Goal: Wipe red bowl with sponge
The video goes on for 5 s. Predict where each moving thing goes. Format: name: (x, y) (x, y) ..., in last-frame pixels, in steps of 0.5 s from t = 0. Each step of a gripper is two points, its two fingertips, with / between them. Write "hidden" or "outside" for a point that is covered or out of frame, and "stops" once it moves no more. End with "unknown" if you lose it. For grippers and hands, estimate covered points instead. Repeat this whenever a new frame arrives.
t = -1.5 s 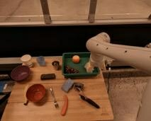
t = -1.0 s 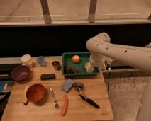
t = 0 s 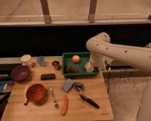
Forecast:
robot's right gripper: (88, 72)/(103, 70) (86, 73)/(100, 71) (79, 74)/(92, 73) (75, 76)/(89, 74) (69, 78)/(81, 75) (64, 80)/(76, 77) (62, 84)/(74, 79) (62, 85)/(74, 79) (64, 85)/(76, 79) (66, 85)/(76, 81) (70, 84)/(72, 83)

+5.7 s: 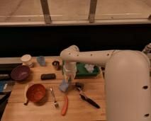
blue sponge: (65, 85) (54, 84) (51, 83) (48, 83) (43, 83) (36, 87) (29, 94) (31, 93) (32, 91) (30, 91) (32, 92)
red bowl: (36, 93) (36, 93) (34, 94) (31, 95) stops
robot's right gripper: (68, 80)/(69, 80) (58, 79)/(59, 78) (48, 79)/(49, 78) (49, 77)/(50, 77) (44, 77)/(45, 76) (37, 81)/(38, 80) (29, 87)/(30, 87) (32, 88)/(32, 87) (34, 85)/(34, 84) (30, 84)/(31, 84) (32, 87)/(33, 86)

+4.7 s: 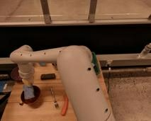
blue sponge: (29, 92) (34, 92) (34, 88) (32, 91) (36, 90) (37, 87) (34, 90) (36, 89) (38, 88) (35, 90) (37, 90)
red bowl: (31, 95) (31, 95) (35, 92) (36, 92) stops
robot's right gripper: (29, 85)/(30, 85) (35, 85)/(36, 85) (35, 82)/(35, 81) (32, 85)/(33, 84) (37, 84)/(37, 83) (37, 81)/(38, 80) (34, 83)/(34, 83) (38, 83)/(39, 83) (38, 81)/(39, 80) (35, 84)/(35, 83) (39, 84)/(39, 83)

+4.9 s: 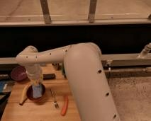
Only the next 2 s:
blue sponge: (37, 91) (37, 87) stops
robot's right gripper: (38, 85)/(39, 84) (38, 81)/(38, 80) (33, 84)/(34, 83) (37, 84)/(38, 83) (35, 82)/(36, 81)

